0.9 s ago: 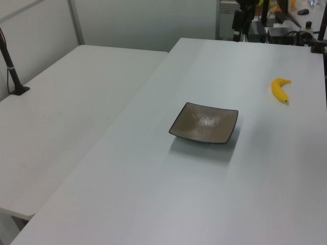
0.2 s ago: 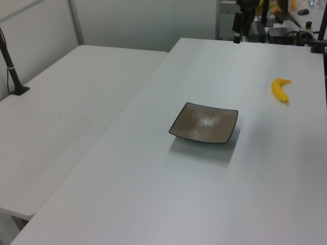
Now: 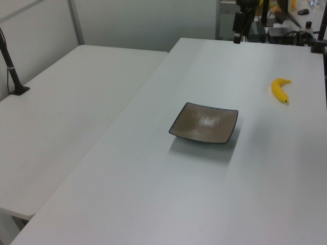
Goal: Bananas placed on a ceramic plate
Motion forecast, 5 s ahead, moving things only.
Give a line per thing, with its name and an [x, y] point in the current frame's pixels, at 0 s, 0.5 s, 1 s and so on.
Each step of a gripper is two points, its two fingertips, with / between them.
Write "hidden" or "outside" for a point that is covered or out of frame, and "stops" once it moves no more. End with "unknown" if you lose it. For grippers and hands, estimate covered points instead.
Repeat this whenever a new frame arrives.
yellow banana: [279, 90] [279, 90] [279, 90] [279, 90] [279, 90] [279, 90] [279, 90] [279, 90] [276, 88] [270, 78] [255, 53]
gripper: [245, 37]/[238, 45] [245, 35]/[244, 42] [253, 36]/[252, 43] [268, 48]/[265, 56] [277, 66]/[273, 73] [281, 76]/[276, 84] [284, 82]/[275, 90] [283, 89]/[275, 97] [281, 92]/[277, 96] [276, 86]/[273, 89] [261, 59]/[258, 62]

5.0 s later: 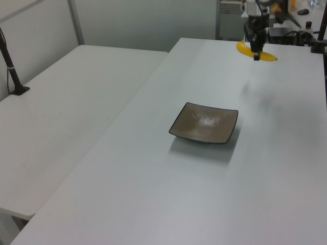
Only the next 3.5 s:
yellow banana: [254, 53] [235, 51] [225, 67] [214, 91] [201, 114] [199, 120] [198, 124] [199, 125]
gripper: [260, 58]/[258, 62] [241, 56]/[240, 60] [231, 72]/[231, 76] [221, 97]/[221, 101] [207, 119]/[207, 124] [205, 125]/[204, 129] [205, 122]/[203, 130] [206, 109]/[203, 121]

